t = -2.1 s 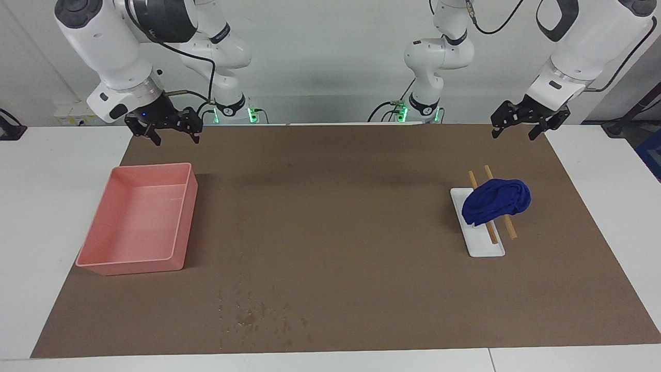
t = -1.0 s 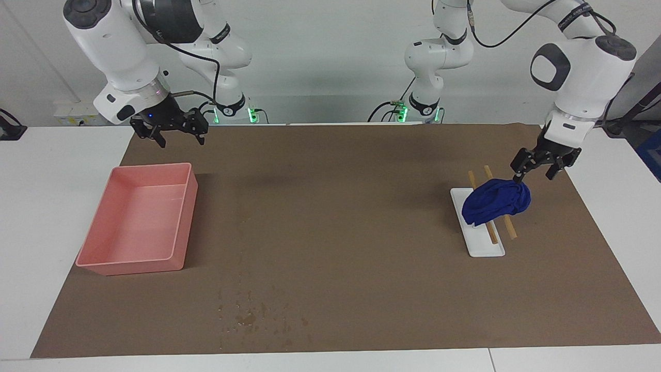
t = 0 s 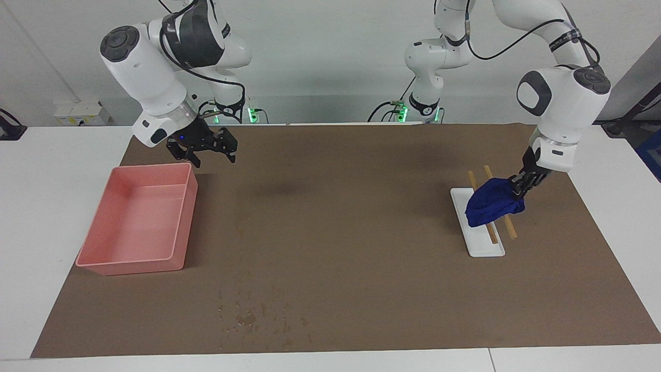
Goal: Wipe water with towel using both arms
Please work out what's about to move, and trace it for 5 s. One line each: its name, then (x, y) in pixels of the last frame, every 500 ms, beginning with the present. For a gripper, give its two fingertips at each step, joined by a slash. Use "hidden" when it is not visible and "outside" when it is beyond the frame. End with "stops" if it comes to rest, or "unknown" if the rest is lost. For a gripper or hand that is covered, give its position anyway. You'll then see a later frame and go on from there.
blue towel: (494, 200) (472, 202) (424, 204) (354, 193) (323, 183) (321, 184) (321, 185) (311, 182) (277, 177) (251, 184) (244, 214)
robot's left gripper: (517, 198)/(520, 196) (500, 191)/(501, 190) (425, 184)/(424, 181) (360, 168)/(359, 165) (326, 156)/(326, 153) (326, 158)/(326, 156) (328, 159)/(327, 153) (349, 171)/(348, 154) (408, 188)/(419, 175) (446, 181)/(473, 172) (468, 156)/(503, 156)
robot's right gripper: (200, 165)/(232, 160) (200, 167)/(233, 160) (255, 162)/(279, 167) (295, 164)/(301, 182) (322, 166)/(327, 186) (326, 173)/(329, 182) (327, 176)/(328, 179) (322, 175)/(324, 177) (276, 164)/(280, 166) (249, 171)/(253, 171) (233, 202)/(238, 201)

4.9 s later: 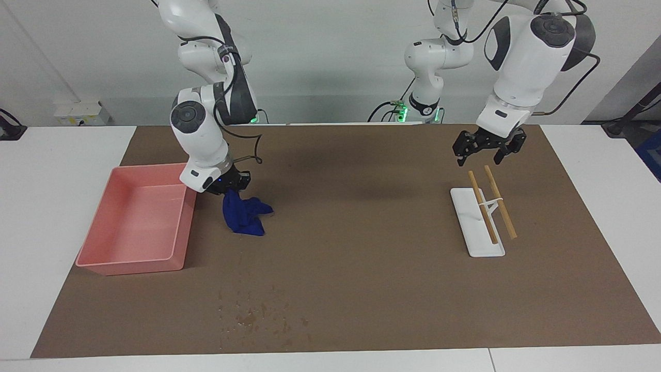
robot's left gripper: (463, 163)/(497, 161) (481, 148)/(516, 148) (479, 148)/(513, 149) (479, 148)/(513, 148) (481, 147)/(515, 147) (483, 139)/(517, 141) (482, 139)/(516, 141) (484, 139)/(518, 141) stops
robot's right gripper: (233, 196)/(237, 196) (235, 224)/(239, 222) (236, 238)/(241, 236) (234, 233)/(239, 232) (233, 218)/(237, 217) (233, 213)/(237, 212) (233, 213)/(237, 212) (232, 213)/(237, 212) (236, 208)/(241, 207) stops

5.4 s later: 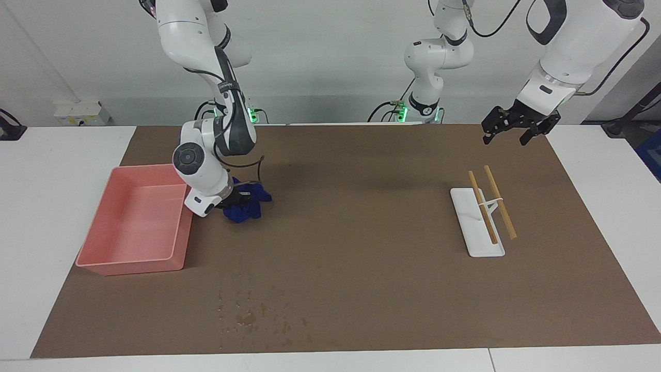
blue towel: (245, 202) (245, 200) (246, 199) (241, 200) (207, 194) (184, 167) (157, 162) (139, 197) (154, 197) (162, 200) (163, 206)
robot's right gripper: (236, 208)/(240, 207) (244, 188)/(248, 187) (237, 197)/(242, 195) (224, 192)/(229, 190) (197, 157)/(202, 155) (160, 130)/(166, 128) (113, 124)/(119, 121) (118, 167)/(124, 164) (145, 174)/(150, 171) (141, 178)/(148, 175) (129, 180)/(158, 169)

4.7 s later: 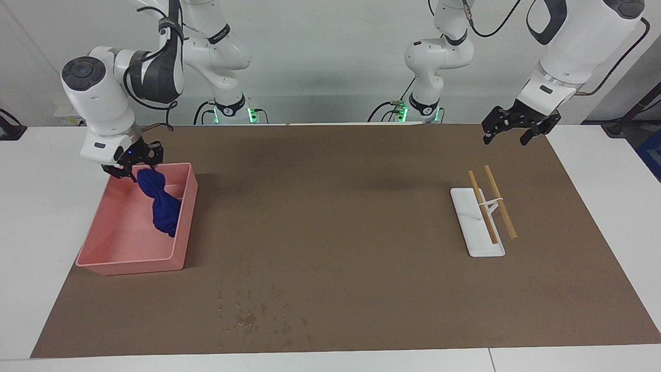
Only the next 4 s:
robot's right gripper: (136, 179)/(153, 173) (132, 179)/(161, 168) (154, 144)/(189, 133) (138, 95)/(179, 84) (141, 102)/(182, 98) (163, 136)/(200, 132) (162, 129)/(200, 125) (158, 139)/(196, 135) (155, 141)/(193, 138)

